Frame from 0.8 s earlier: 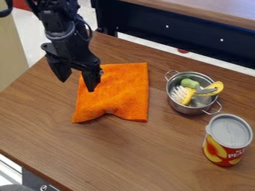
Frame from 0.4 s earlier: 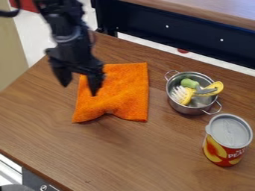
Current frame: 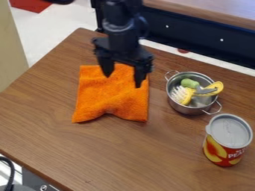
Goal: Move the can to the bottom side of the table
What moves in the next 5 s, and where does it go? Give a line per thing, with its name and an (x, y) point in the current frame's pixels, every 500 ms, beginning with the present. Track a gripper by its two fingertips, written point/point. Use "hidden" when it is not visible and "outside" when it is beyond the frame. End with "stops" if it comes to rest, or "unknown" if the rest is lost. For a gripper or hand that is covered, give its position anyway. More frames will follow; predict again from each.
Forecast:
can of sliced peaches: (227, 140) (227, 140) (227, 140) (227, 140) (226, 141) (222, 145) (214, 146) (190, 145) (163, 146) (133, 146) (104, 146)
black robot gripper: (108, 77)/(138, 87) (161, 75)/(193, 87) (206, 79)/(239, 94) (231, 97)/(253, 116) (239, 114)/(254, 136) (233, 124)/(254, 148) (222, 125)/(242, 147) (201, 127)/(216, 151) (175, 126)/(187, 152) (147, 126)/(156, 152) (119, 126)/(126, 151)

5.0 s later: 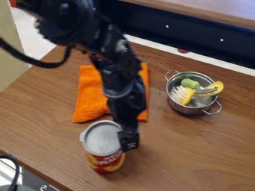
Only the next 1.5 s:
can of sliced peaches: (104, 146) (94, 143) (92, 143) (92, 143)
black robot gripper: (119, 126)/(126, 151) (99, 116)/(105, 140) (116, 104)/(128, 128) (140, 94)/(165, 115)

